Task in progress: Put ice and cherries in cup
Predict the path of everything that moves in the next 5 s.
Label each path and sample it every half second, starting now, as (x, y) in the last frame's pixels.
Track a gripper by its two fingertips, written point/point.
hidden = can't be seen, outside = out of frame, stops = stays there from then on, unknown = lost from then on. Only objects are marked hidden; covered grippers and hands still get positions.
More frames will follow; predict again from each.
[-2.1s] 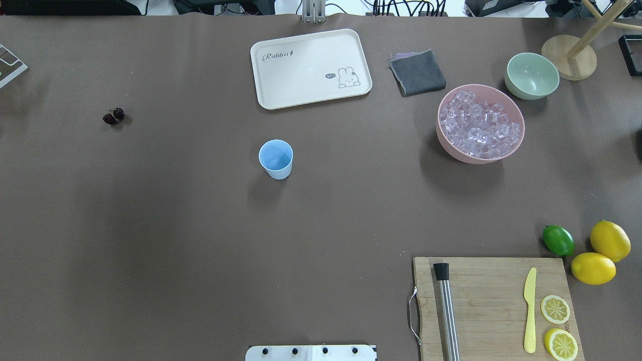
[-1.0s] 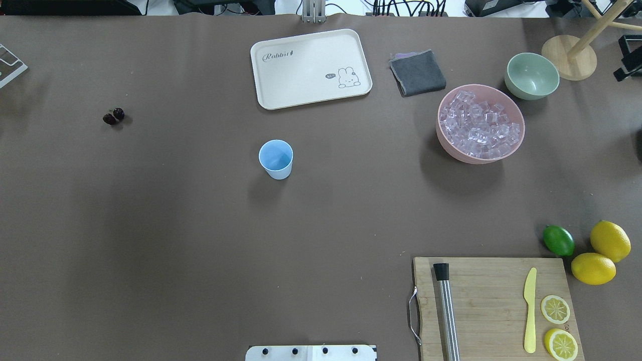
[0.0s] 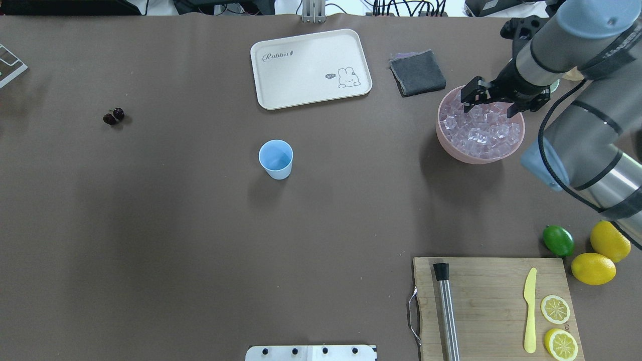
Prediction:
clear ice cube: (475, 133) (475, 133) (475, 133) (475, 133) (475, 133) (475, 133) (475, 133) (477, 129) (478, 123) (460, 119) (393, 121)
robot's right gripper: (468, 108)/(508, 113) (468, 126)/(507, 131) (465, 126)/(503, 132) (461, 123)/(497, 128) (458, 124)/(494, 129) (457, 126)/(493, 131) (459, 129)/(490, 133) (464, 130)/(483, 132) (468, 124)/(485, 126) (457, 112)/(476, 115) (383, 116)/(402, 118)

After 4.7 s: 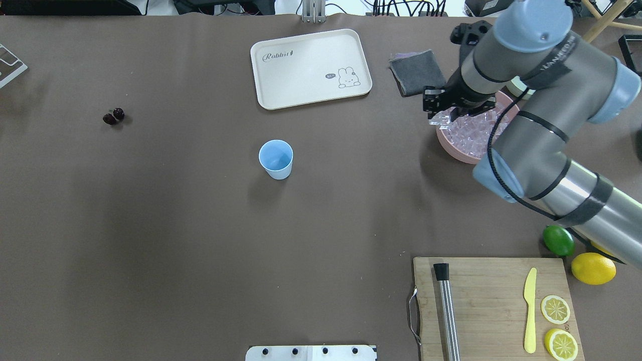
clear ice cube: (440, 119) (359, 122) (323, 131) (292, 141) (274, 149) (273, 155) (273, 158) stops
robot's right gripper: (430, 115)/(449, 117) (348, 118)/(368, 119) (291, 123)/(311, 123) (273, 137)/(292, 136) (266, 145)/(285, 144) (266, 147)/(285, 146) (257, 141)/(297, 138) (341, 106)/(379, 100) (434, 100)/(467, 86) (449, 99)/(479, 85) (453, 102)/(482, 89)

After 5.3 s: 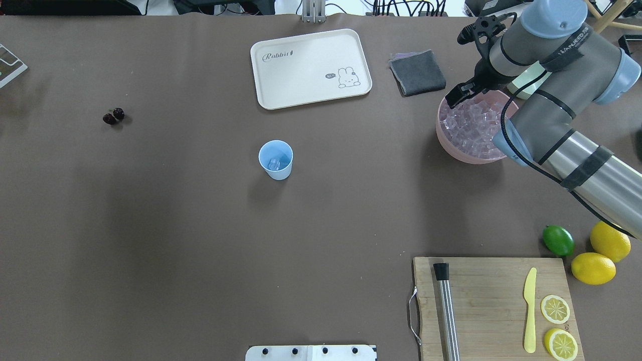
clear ice cube: (457, 104) (457, 104) (460, 103) (462, 100) (452, 99) (380, 103) (320, 110) hidden hidden hidden (273, 162)
robot's right gripper: (451, 104)/(481, 91) (450, 107)/(476, 95) (453, 106)/(471, 97) (457, 99)/(466, 95) (451, 96)/(460, 92) (371, 104)/(382, 102) (277, 123)/(290, 121) (267, 136)/(279, 134) (267, 147)/(279, 145) (264, 150)/(277, 148) (257, 143)/(291, 139)

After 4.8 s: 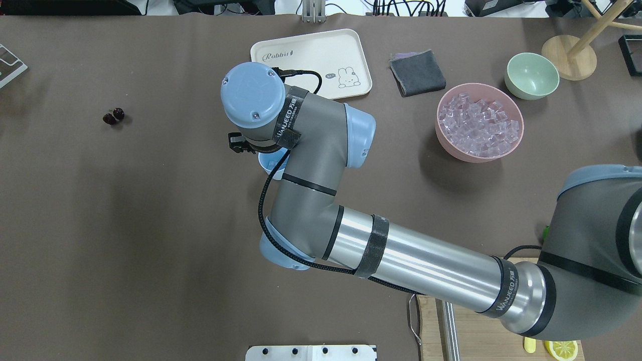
pair of dark cherries: (114, 116) (114, 116) (114, 116) (114, 116) (114, 116) (114, 116) (115, 116) (117, 116) (123, 110) (153, 100) (216, 104)
robot's left gripper: outside outside/(31, 87) (57, 81)/(90, 93) (74, 89)/(106, 100) (83, 93)/(114, 105) (86, 100)/(117, 112) (93, 110)/(123, 121) (107, 115)/(121, 120) (114, 113)/(121, 115) (141, 98)/(148, 99) (211, 103)/(218, 102)
robot's right gripper: (258, 148)/(288, 144) (278, 126)/(319, 122) (419, 106)/(457, 97) (563, 116)/(595, 100) outside outside outside stops

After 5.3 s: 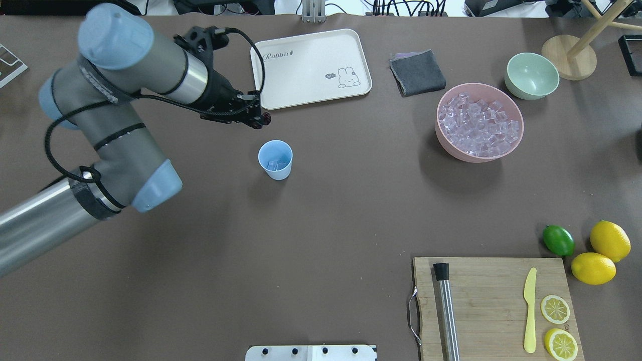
pair of dark cherries: (261, 121) (290, 146) (284, 153) (281, 158) stops
robot's left gripper: (257, 125)/(265, 123) (289, 151)/(297, 149) (279, 155)/(286, 154) (274, 157)/(282, 156) (256, 154)/(289, 149) (169, 116)/(202, 113) (12, 93)/(43, 96) outside outside outside outside

